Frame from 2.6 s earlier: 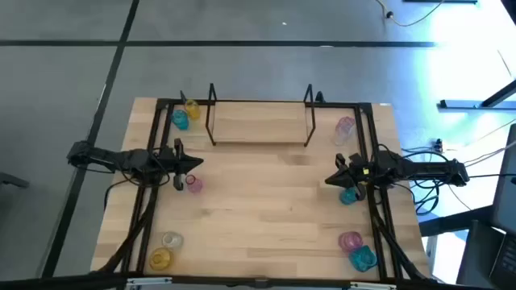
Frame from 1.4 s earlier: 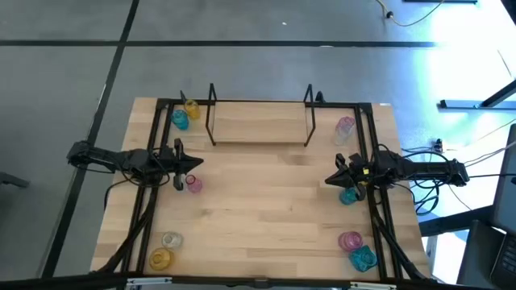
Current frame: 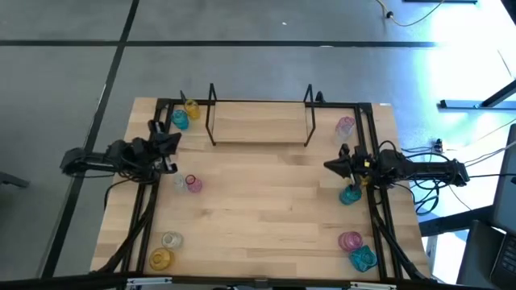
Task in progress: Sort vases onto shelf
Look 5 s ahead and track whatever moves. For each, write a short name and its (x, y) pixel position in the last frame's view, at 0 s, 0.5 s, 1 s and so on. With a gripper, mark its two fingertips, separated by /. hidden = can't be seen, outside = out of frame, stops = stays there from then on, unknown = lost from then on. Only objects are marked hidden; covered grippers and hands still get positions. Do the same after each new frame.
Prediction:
robot's left gripper: (182, 135)/(182, 135) (193, 135)/(193, 135) stops
robot's right gripper: (324, 164)/(324, 164) (334, 148)/(334, 148) (338, 131)/(338, 131) (346, 111)/(346, 111) (342, 108)/(344, 107) (345, 119)/(356, 114) (344, 125)/(355, 120) (342, 126)/(353, 121) (343, 130)/(354, 125) (341, 130)/(351, 125) (344, 130)/(349, 127)

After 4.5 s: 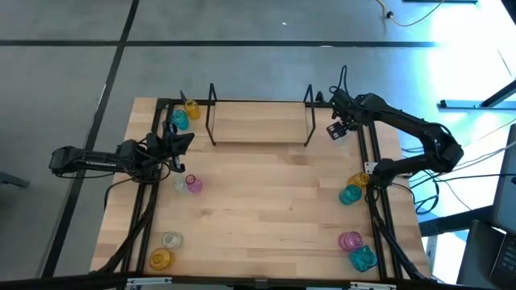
clear glass vase: (341, 135) (341, 135) (339, 138) (330, 151) (321, 164) (305, 153) (298, 130) (298, 122) (299, 113) (299, 108) (299, 108)
robot's right gripper: (341, 130)/(351, 125) (344, 130)/(349, 127) (340, 137)/(344, 134) (332, 156)/(335, 152) (322, 161)/(325, 157) (306, 153)/(308, 148) (302, 126)/(305, 122) (303, 104)/(306, 100) stops

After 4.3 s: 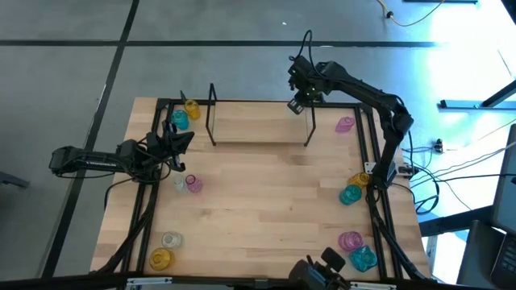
robot's left gripper: (194, 133)/(194, 133) (194, 133)/(194, 133) (194, 133)/(194, 133) (194, 133)/(194, 133) (195, 134)/(195, 134) (197, 135)/(197, 135) (204, 137)/(204, 137) (208, 137)/(208, 137) (192, 142)/(192, 142) (178, 167)/(178, 167) (176, 175)/(179, 179)
robot's right gripper: (300, 100)/(304, 97) (299, 102)/(302, 98) (300, 101)/(303, 97) (298, 102)/(304, 95) (292, 102)/(298, 93) (288, 119)/(293, 108) (289, 146)/(292, 134) (282, 170)/(282, 159) (283, 181)/(280, 169) (289, 184)/(286, 172) (289, 183)/(285, 171)

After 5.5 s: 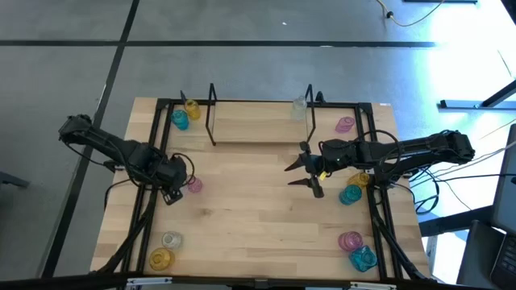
small clear glass vase: hidden hidden hidden hidden hidden hidden (203, 169) (217, 174) (240, 182) (258, 188) (258, 188)
robot's left gripper: (172, 186)/(175, 190) (178, 184)/(179, 190) (179, 181)/(180, 187) (178, 182)/(179, 187) (179, 184)/(179, 185) (178, 173)/(178, 174) (196, 160)/(196, 161) (229, 169)/(229, 170) (254, 181)/(254, 182) (257, 189)/(257, 191) (259, 187)/(260, 192)
robot's right gripper: (288, 183)/(285, 172) (288, 184)/(285, 172) (288, 184)/(285, 172) (288, 184)/(285, 172) (288, 184)/(285, 172) (288, 184)/(285, 172) (286, 185)/(283, 173) (294, 193)/(291, 182) (297, 198)/(294, 187) stops

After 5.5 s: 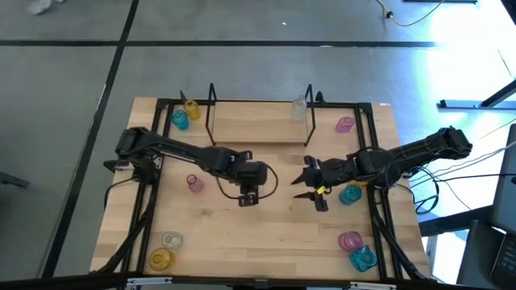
robot's left gripper: (256, 180)/(256, 186) (245, 180)/(245, 185) (245, 181)/(246, 186) (250, 185)/(251, 190) (257, 194)/(257, 199) (251, 193)/(251, 199) (247, 198)/(247, 204) stops
robot's right gripper: (294, 197)/(291, 185) (284, 198)/(282, 186) (269, 193)/(270, 182) (264, 193)/(266, 177) (262, 191)/(264, 177) (268, 199)/(268, 184) (266, 198)/(266, 184) (265, 200)/(265, 186) (265, 199)/(265, 190) (266, 196)/(266, 192) (266, 195)/(266, 194)

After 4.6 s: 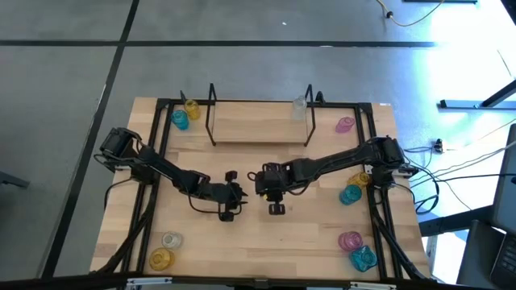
small clear glass vase: hidden hidden (281, 168) (287, 147) (293, 128) (295, 126) (296, 124) (298, 123) stops
robot's right gripper: (266, 197)/(266, 192) (267, 194)/(267, 194) (277, 179)/(277, 179) (288, 142)/(288, 141) (296, 122)/(296, 122) (294, 125)/(294, 124) (296, 121)/(297, 120) (299, 120)/(299, 120) (298, 121)/(299, 121) (299, 119)/(300, 119) (299, 119)/(302, 116)

